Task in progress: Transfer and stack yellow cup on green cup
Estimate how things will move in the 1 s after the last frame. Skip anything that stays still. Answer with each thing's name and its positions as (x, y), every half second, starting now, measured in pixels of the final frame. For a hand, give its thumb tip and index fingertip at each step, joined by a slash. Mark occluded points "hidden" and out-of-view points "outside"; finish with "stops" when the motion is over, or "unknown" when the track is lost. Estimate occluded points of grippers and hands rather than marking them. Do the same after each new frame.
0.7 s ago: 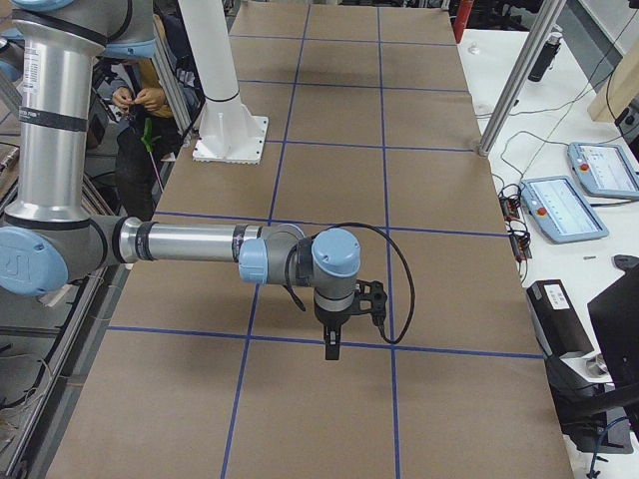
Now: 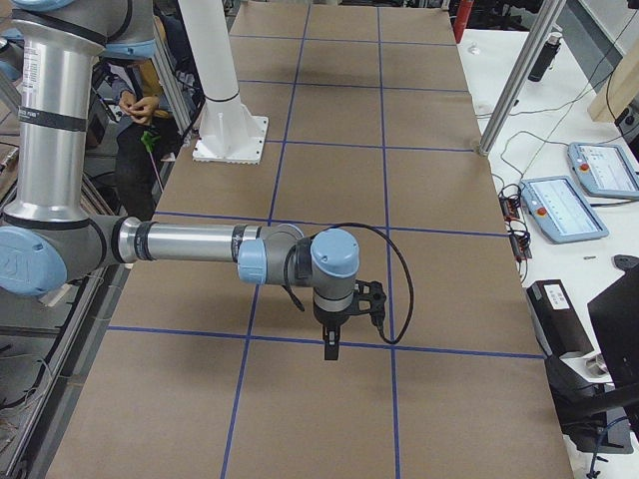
human hand on the left: (134, 101)/(131, 108) (120, 104)/(119, 114) (117, 107)/(118, 116)

